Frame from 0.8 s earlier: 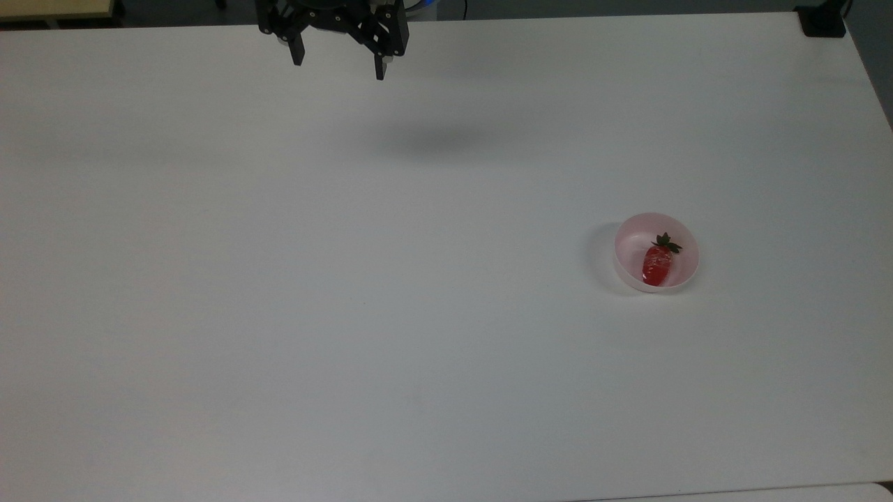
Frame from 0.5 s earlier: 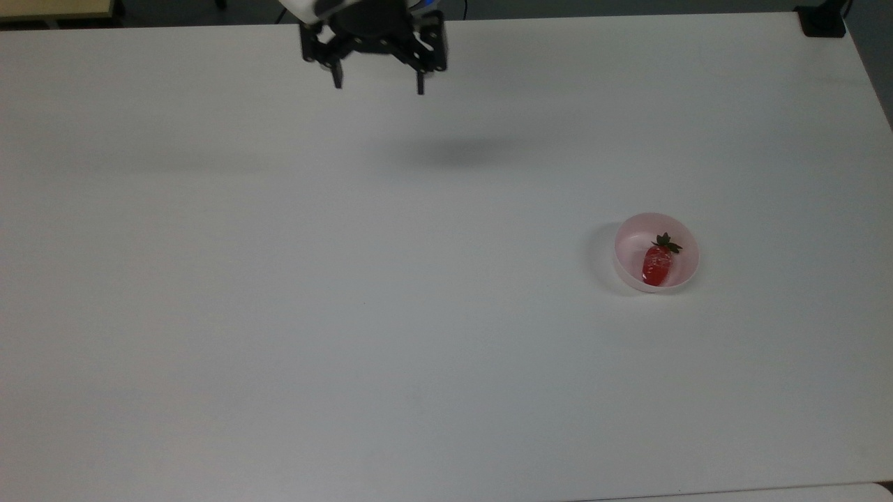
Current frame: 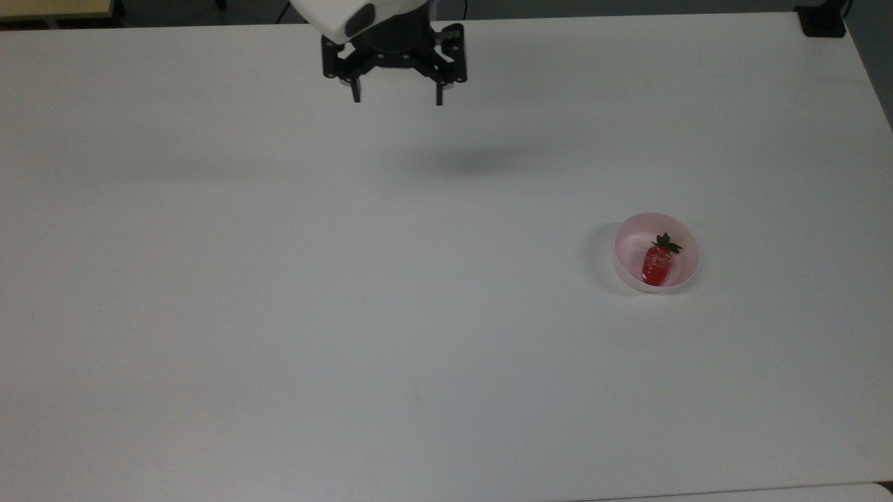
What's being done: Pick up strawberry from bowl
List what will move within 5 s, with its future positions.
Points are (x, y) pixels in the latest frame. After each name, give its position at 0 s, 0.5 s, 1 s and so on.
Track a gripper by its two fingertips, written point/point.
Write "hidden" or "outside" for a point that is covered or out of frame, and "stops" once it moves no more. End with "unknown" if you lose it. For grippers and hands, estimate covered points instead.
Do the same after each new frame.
red strawberry: (660, 261) (660, 261) (660, 261) (660, 261) (660, 261) (653, 258) (656, 265) (579, 220) (493, 159) hidden (407, 103)
gripper: (364, 97)/(438, 100) (518, 174)/(588, 163) (615, 231)/(678, 217) (634, 249)/(693, 239) (636, 254)/(681, 247) (631, 264)/(673, 257) (641, 268)/(664, 264) (652, 239)/(677, 235) (467, 153)/(488, 146) (413, 91)/(432, 82) (384, 96)/(402, 88)

